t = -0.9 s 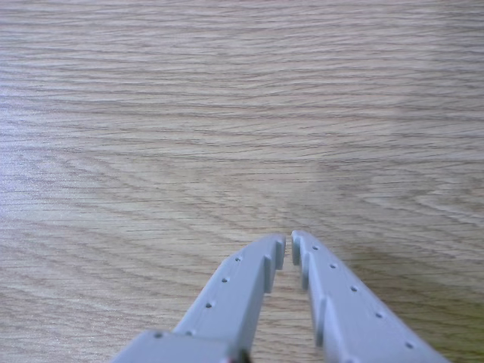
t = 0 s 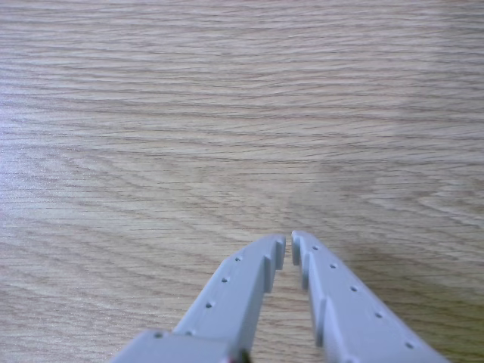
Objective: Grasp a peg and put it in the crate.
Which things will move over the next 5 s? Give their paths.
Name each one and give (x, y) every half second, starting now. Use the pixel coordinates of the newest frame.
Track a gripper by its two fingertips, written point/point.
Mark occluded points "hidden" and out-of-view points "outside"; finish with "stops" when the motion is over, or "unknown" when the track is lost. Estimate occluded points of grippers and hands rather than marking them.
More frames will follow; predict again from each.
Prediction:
blue clothes peg: hidden hidden hidden hidden hidden (456, 123) (371, 184) (267, 201) (262, 250) (276, 260) (278, 259)
white two-finger gripper: (282, 236)/(296, 232) (282, 236)/(296, 232) (282, 236)/(296, 232) (282, 235)/(296, 232) (282, 235)/(296, 232) (281, 236)/(295, 232) (281, 237)/(294, 234) (228, 236)/(296, 236) (241, 233)/(296, 234) (258, 234)/(298, 234) (260, 234)/(298, 234)

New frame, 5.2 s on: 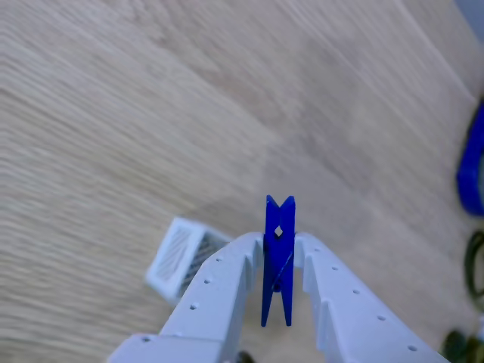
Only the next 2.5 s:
blue clothes peg: (278, 259) (278, 259) (278, 257) (278, 273) (283, 340) (290, 345)
white two-finger gripper: (260, 234)/(298, 234) (260, 233)/(297, 233) (260, 233)/(296, 233) (250, 232)/(296, 232) (226, 232)/(296, 234) (281, 236)/(295, 233)

